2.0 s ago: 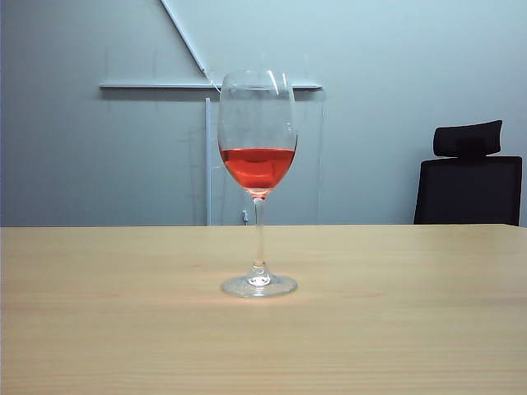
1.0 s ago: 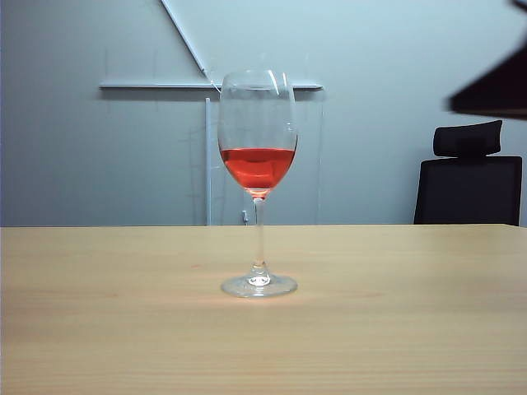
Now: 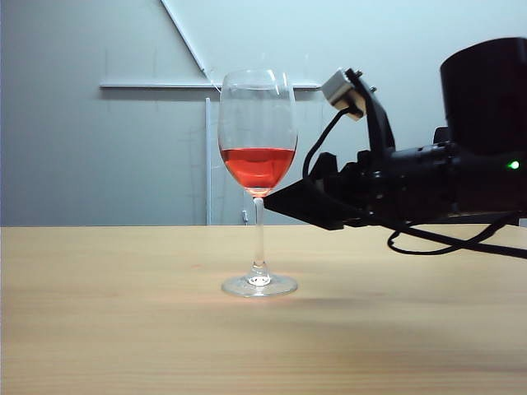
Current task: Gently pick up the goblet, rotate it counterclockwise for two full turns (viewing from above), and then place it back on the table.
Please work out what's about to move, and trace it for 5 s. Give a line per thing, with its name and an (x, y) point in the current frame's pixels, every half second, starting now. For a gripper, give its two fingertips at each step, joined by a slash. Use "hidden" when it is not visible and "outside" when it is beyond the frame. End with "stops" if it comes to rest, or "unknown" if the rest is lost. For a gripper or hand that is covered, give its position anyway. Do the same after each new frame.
goblet with red liquid: (259, 177) (259, 177) (259, 177) (258, 177) (256, 177) (255, 177) (255, 174) (263, 171) (268, 124) (272, 113) (268, 107)
robot's right gripper: (266, 204)/(283, 204) (251, 203)/(268, 203) (250, 204)/(265, 204) (249, 203)/(264, 204) (241, 203)/(253, 204) (238, 209)/(245, 210) (240, 209)/(245, 210) (250, 205)/(253, 205) (260, 158)/(263, 159) (260, 143)/(263, 145) (258, 135)/(261, 137)

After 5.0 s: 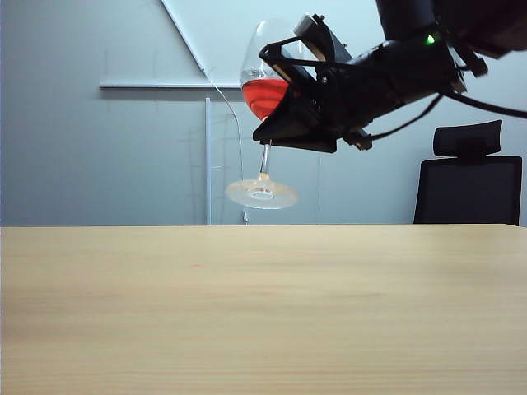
goblet with red liquid: (268, 107) (265, 110) (250, 111) (241, 65) (235, 22) (275, 58) (302, 89) (280, 100) (264, 96) (245, 92) (243, 23)
robot's right gripper: (258, 135)/(261, 138) (256, 140)/(260, 142) (241, 146)/(244, 147) (208, 114)/(210, 116) (220, 51)/(222, 54) (273, 55)/(276, 59) (281, 112)/(284, 116) (263, 119)/(267, 122) (253, 124)/(257, 127) (237, 127)/(240, 130) (231, 47)/(232, 50)

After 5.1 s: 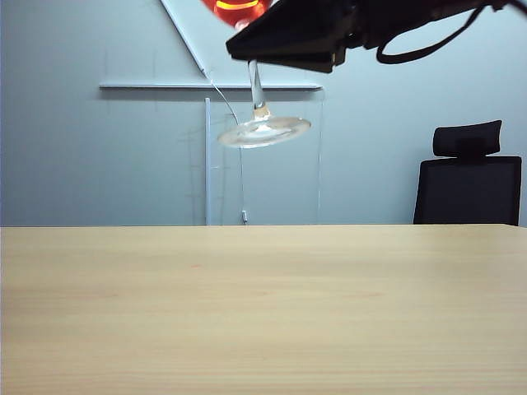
goblet with red liquid: (243, 12) (284, 30) (316, 106) (264, 148) (239, 175) stops
robot's right gripper: (232, 41)/(234, 45) (275, 57)/(278, 60) (295, 144)/(299, 146) (251, 182)/(254, 183) (230, 206)/(233, 206) (226, 207)/(230, 207) (224, 206)/(237, 203) (252, 215)/(279, 209) (342, 115)/(350, 116) (389, 66)/(389, 66) (388, 106)/(388, 106)

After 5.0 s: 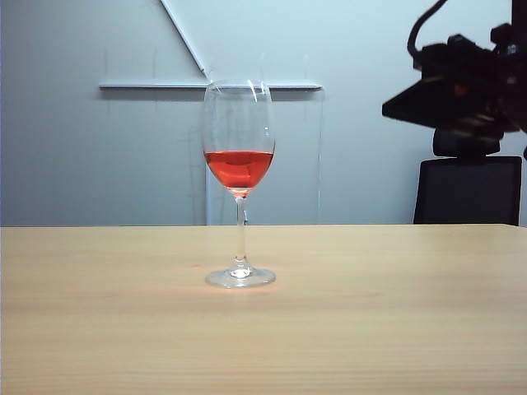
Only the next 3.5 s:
robot's right gripper: (388, 108)/(388, 109) (436, 123)/(437, 123) outside outside outside outside outside outside

